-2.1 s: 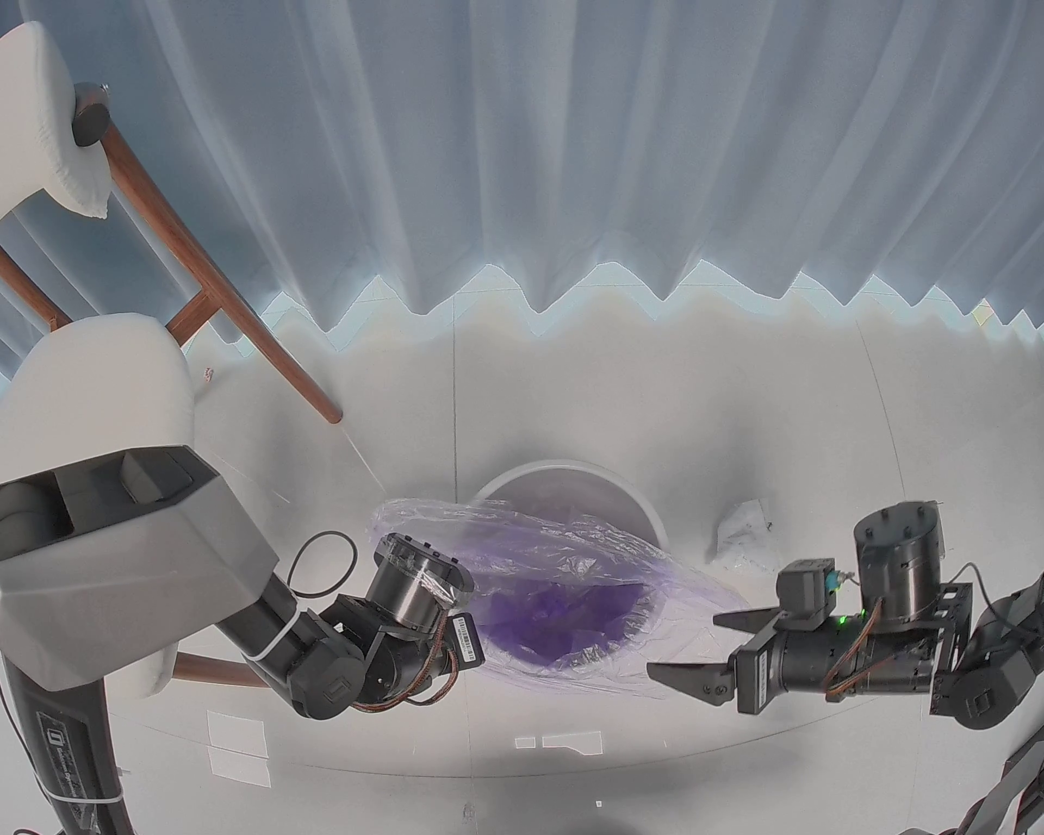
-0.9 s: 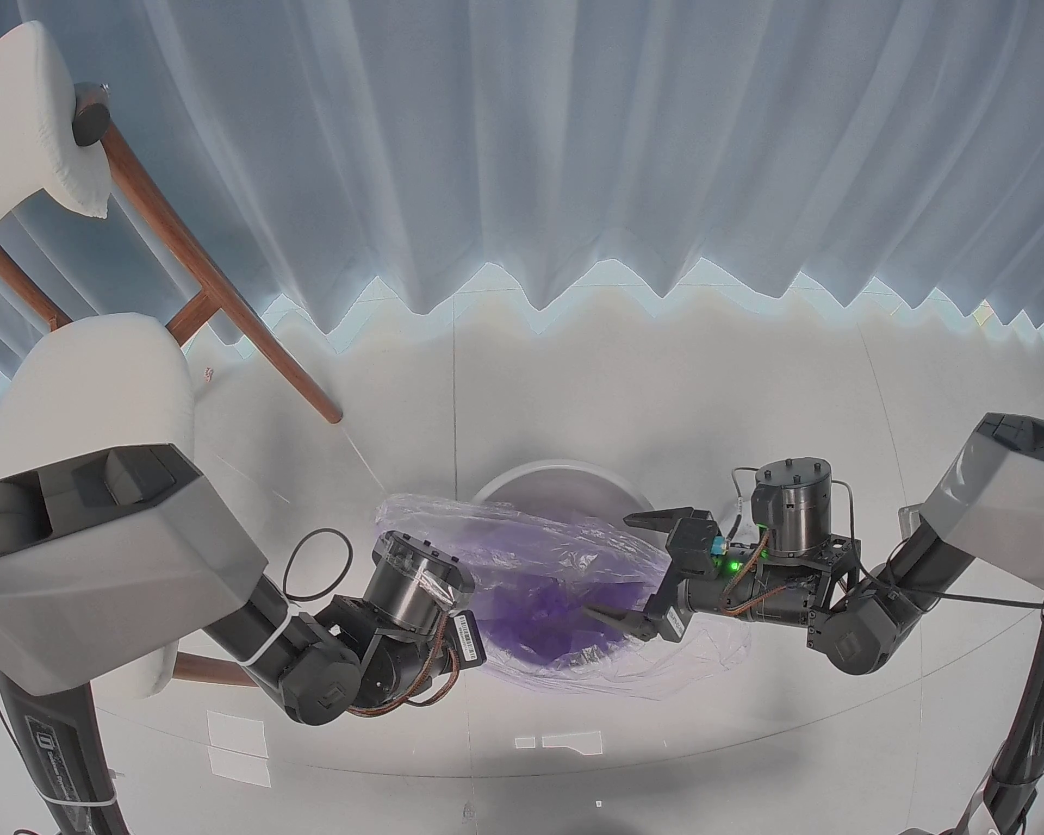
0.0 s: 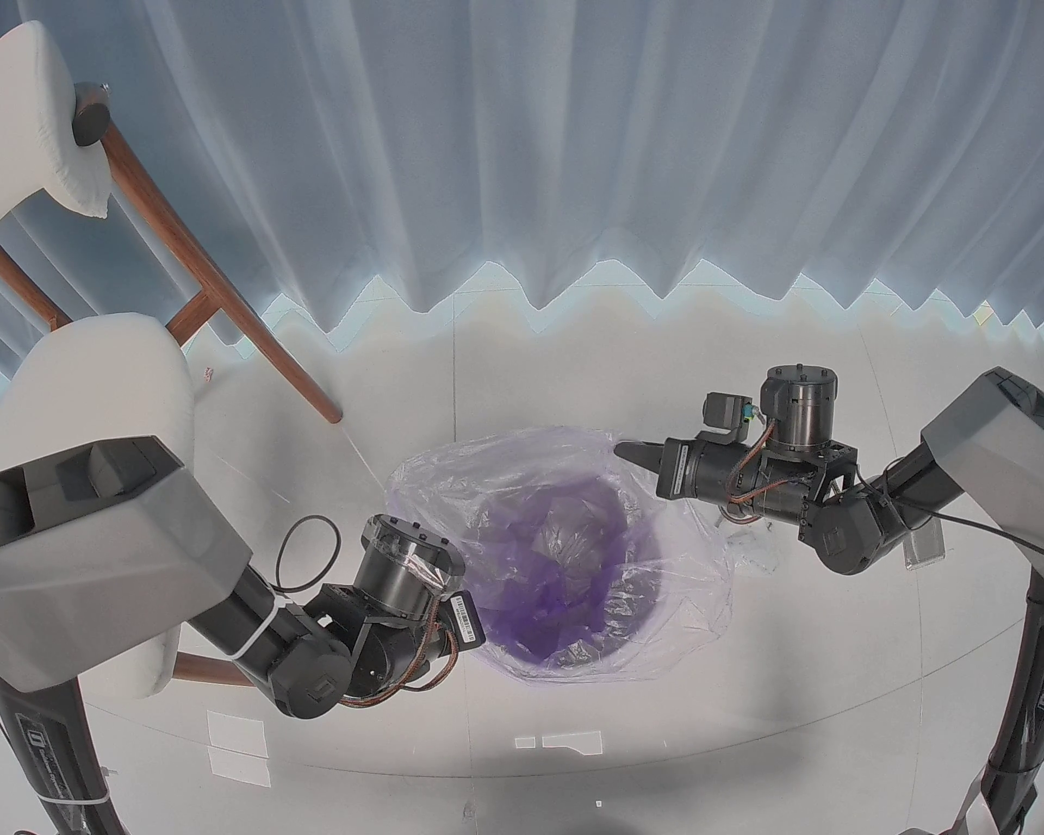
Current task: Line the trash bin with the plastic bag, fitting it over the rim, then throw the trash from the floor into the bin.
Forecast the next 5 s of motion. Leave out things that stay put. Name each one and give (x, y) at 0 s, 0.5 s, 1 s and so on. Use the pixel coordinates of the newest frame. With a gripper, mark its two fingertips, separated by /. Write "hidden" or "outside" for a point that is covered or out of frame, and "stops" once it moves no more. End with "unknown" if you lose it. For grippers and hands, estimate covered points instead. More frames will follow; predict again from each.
robot's left gripper: (451, 618)/(455, 617) (452, 609)/(455, 608) (445, 605)/(449, 604) (435, 587)/(438, 586) (431, 595)/(435, 594) (434, 600)/(437, 598) (432, 611)/(435, 609) (429, 624)/(433, 623) (400, 646)/(461, 625) (376, 629)/(458, 616) (376, 532)/(445, 508)
robot's right gripper: (621, 452)/(624, 452) (627, 442)/(629, 443) (631, 460)/(634, 462) (619, 429)/(657, 459) (664, 481)/(701, 509) (675, 546)/(709, 559) (668, 559)/(687, 568) (688, 570)/(690, 571) (694, 577)/(697, 578) stops

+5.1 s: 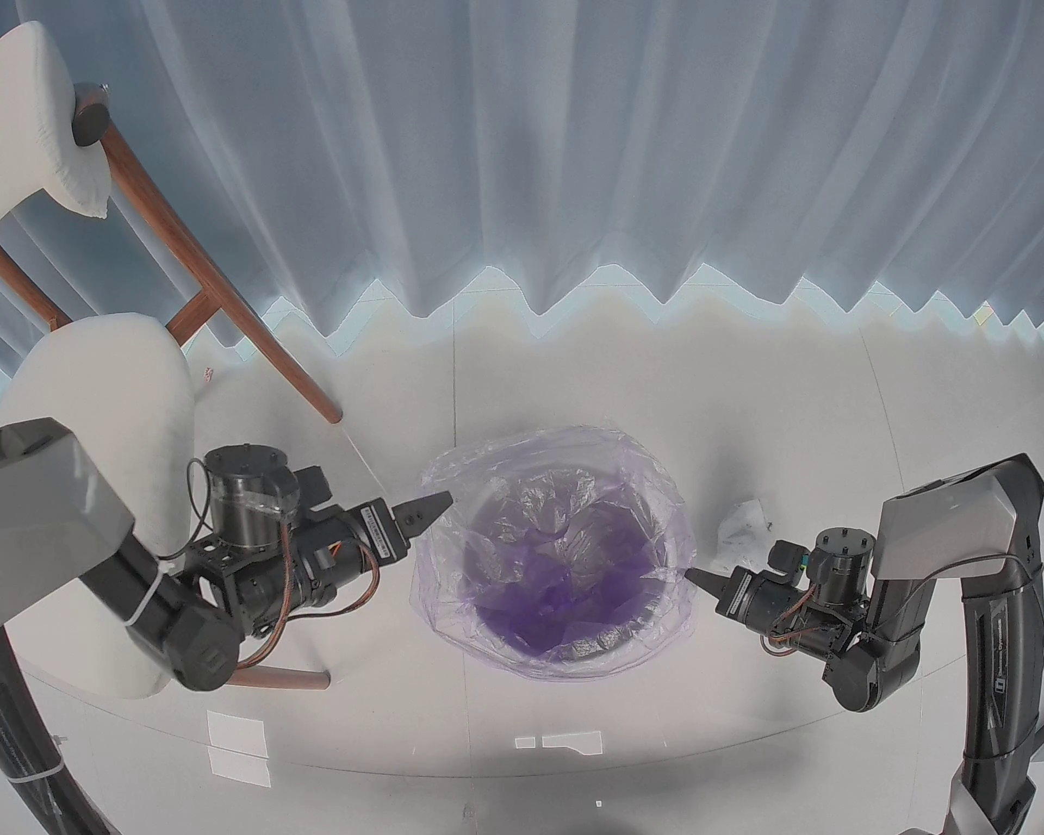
robot's left gripper: (382, 522)/(447, 498) (425, 492)/(459, 478) (432, 507)/(435, 506) (430, 517)/(433, 516) (410, 532)/(437, 516) (381, 533)/(441, 493) (423, 631)/(492, 599) (457, 649)/(470, 643) (443, 675)/(447, 674) (441, 668)/(444, 667) (409, 671)/(464, 653)
robot's right gripper: (690, 578)/(692, 579) (689, 579)/(691, 580) (684, 576)/(687, 577) (700, 566)/(702, 567) (703, 569)/(705, 571) (703, 570)/(705, 572) (702, 574)/(704, 575) (703, 572)/(706, 573) (705, 565)/(707, 567) (708, 558)/(710, 560) (692, 554)/(724, 578)

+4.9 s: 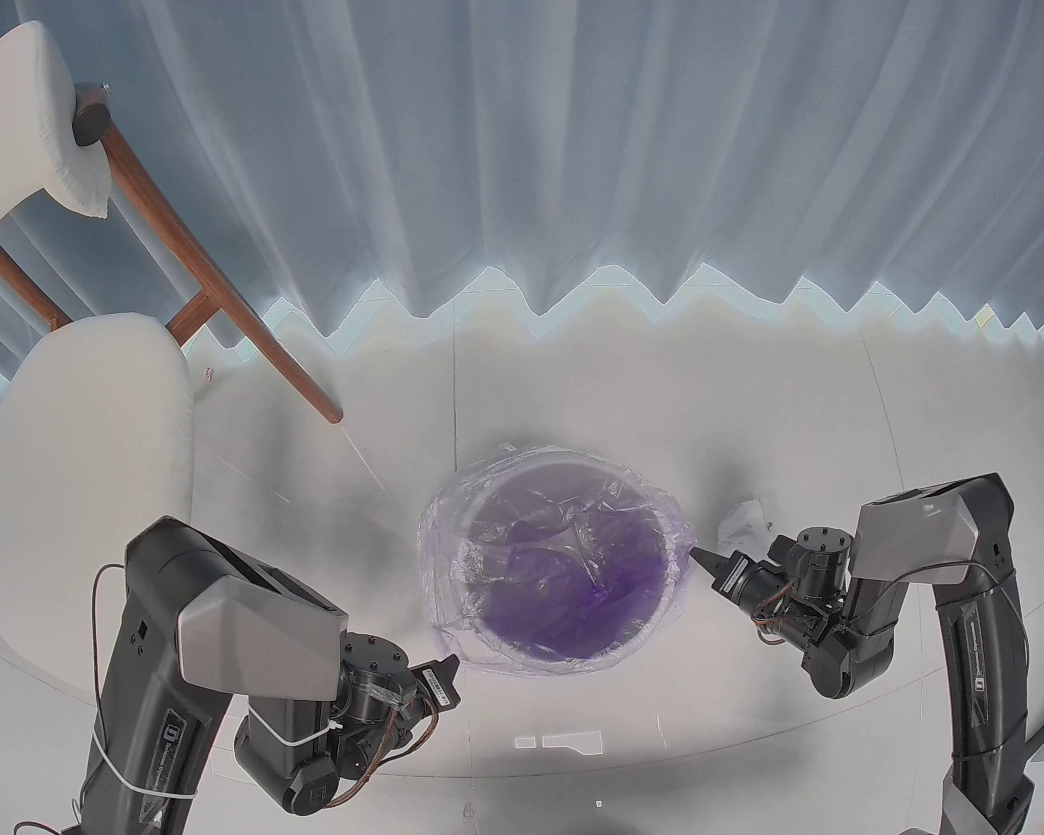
purple plastic bag: (555, 561) (556, 564) (556, 564) (556, 564) (556, 564) (545, 566) (520, 572) (516, 579) (516, 579) (512, 581) (506, 607)
round white trash bin: (566, 561) (566, 561) (566, 561) (566, 561) (566, 561) (554, 563) (525, 571) (519, 579) (519, 579) (518, 581) (517, 605)
robot's left gripper: (422, 669)/(454, 659) (380, 671)/(449, 646) (341, 566)/(399, 523) (382, 511)/(410, 451) (424, 567)/(498, 576) (434, 560)/(510, 569) (415, 551)/(495, 551) (374, 587)/(456, 585) (359, 582)/(439, 578) (356, 581)/(436, 577) (352, 585)/(431, 582)
robot's right gripper: (695, 556)/(715, 570) (719, 548)/(755, 581) (771, 537)/(804, 576) (773, 553)/(813, 600) (736, 584)/(790, 607) (720, 577)/(780, 596) (687, 597)/(752, 610) (634, 614)/(714, 622) (589, 604)/(671, 615) (585, 605)/(631, 616) (613, 606)/(624, 605)

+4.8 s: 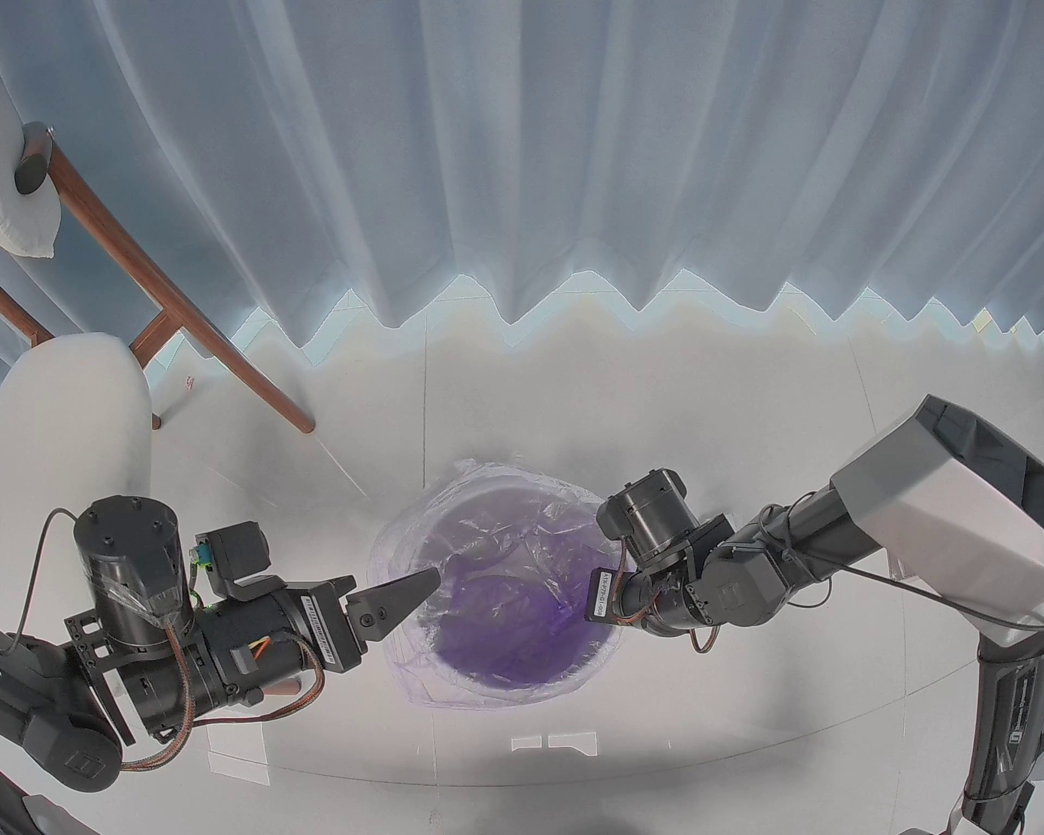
purple plastic bag: (506, 584) (506, 641) (516, 652) (537, 650) (555, 649) (559, 646) (563, 643) (564, 631) (551, 581) (542, 541) (542, 541)
round white trash bin: (517, 584) (517, 638) (528, 646) (551, 642) (570, 639) (572, 636) (574, 633) (573, 621) (559, 570) (548, 528) (548, 528)
robot's left gripper: (355, 580)/(434, 577) (348, 590)/(427, 588) (348, 598)/(427, 598) (348, 604)/(426, 605) (346, 608)/(425, 614) (345, 611)/(425, 618) (343, 618)/(423, 625) (320, 644)/(386, 651) (350, 687)/(419, 695) (421, 676)/(483, 666) (436, 666)/(492, 640)
robot's right gripper: (608, 609)/(619, 610) (607, 613)/(616, 610) (609, 612)/(617, 607) (627, 605)/(634, 599) (620, 574)/(626, 567) (620, 568)/(626, 560) (588, 569)/(645, 516) (616, 546)/(691, 525) (723, 502)/(786, 533) (784, 507)/(834, 544) (794, 510)/(840, 553)

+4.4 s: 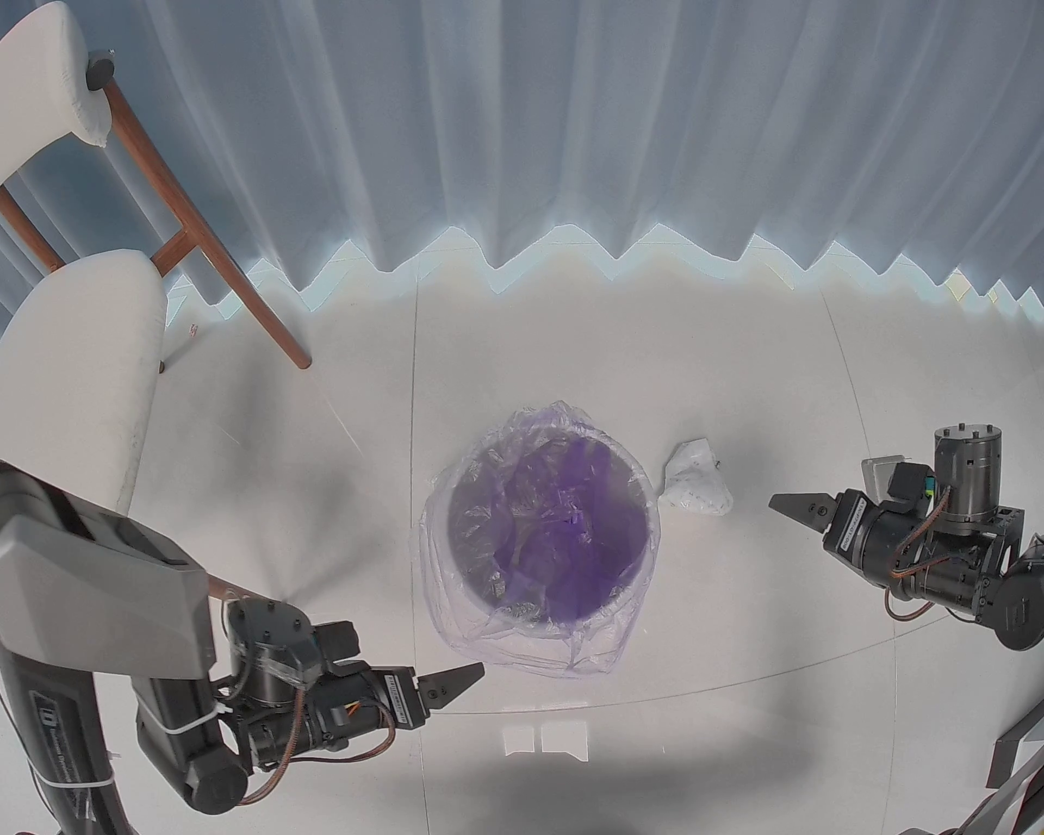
robot's left gripper: (413, 669)/(478, 669) (432, 668)/(488, 643) (449, 660)/(484, 644) (449, 657)/(452, 657) (436, 655)/(439, 655) (416, 655)/(478, 637) (438, 648)/(499, 629) (428, 648)/(488, 628) (463, 627)/(467, 626) (449, 638)/(452, 638) (436, 633)/(464, 627)
robot's right gripper: (777, 506)/(829, 542) (793, 511)/(840, 553) (798, 514)/(843, 556) (800, 525)/(845, 567) (803, 531)/(848, 572) (803, 544)/(848, 584) (802, 553)/(848, 591) (802, 555)/(847, 593) (803, 563)/(850, 600) (803, 572)/(850, 608) (805, 575)/(851, 611)

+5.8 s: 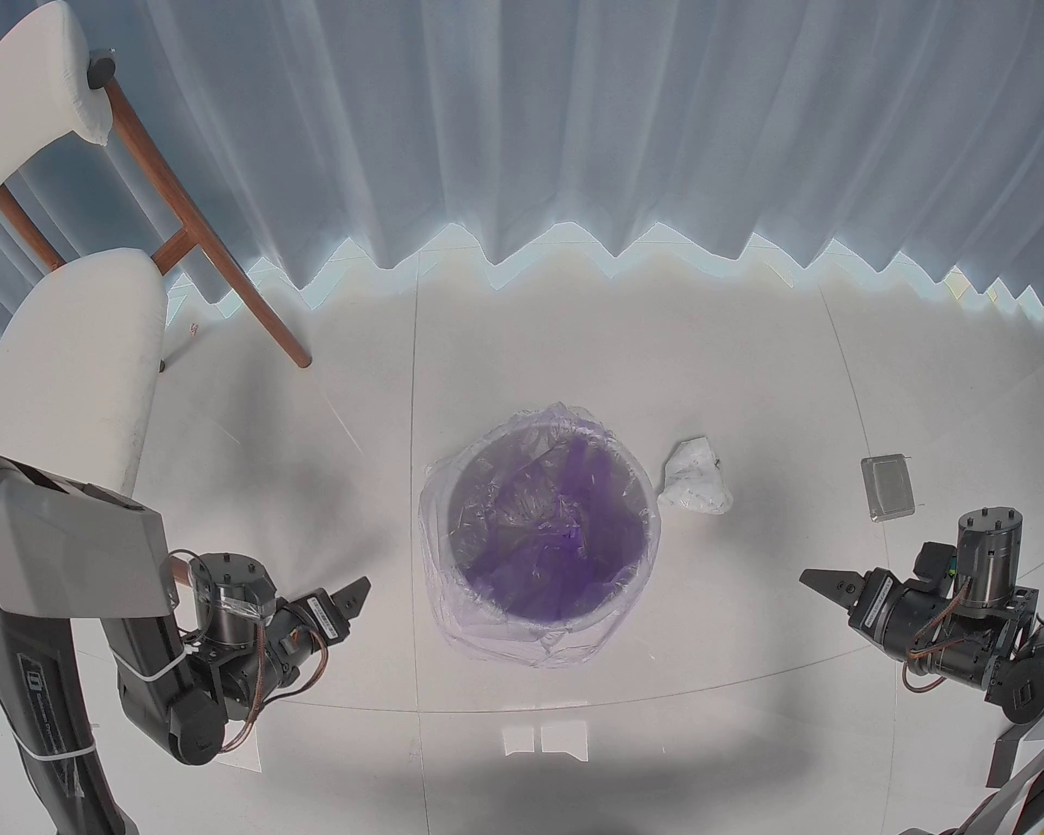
robot's left gripper: (303, 610)/(366, 584) (355, 564)/(408, 535) (395, 535)/(430, 487) (411, 529)/(437, 470) (428, 527)/(453, 465) (438, 507)/(445, 490) (424, 504)/(425, 501) (420, 518)/(421, 515) (398, 548)/(428, 496) (333, 526)/(364, 459) (267, 508)/(308, 440)
robot's right gripper: (806, 580)/(852, 615) (805, 584)/(852, 618) (806, 592)/(852, 626) (806, 597)/(852, 630) (806, 600)/(853, 633) (808, 607)/(854, 639) (805, 610)/(851, 641) (805, 612)/(851, 643) (805, 619)/(852, 649) (779, 601)/(829, 632) (687, 570)/(743, 582)

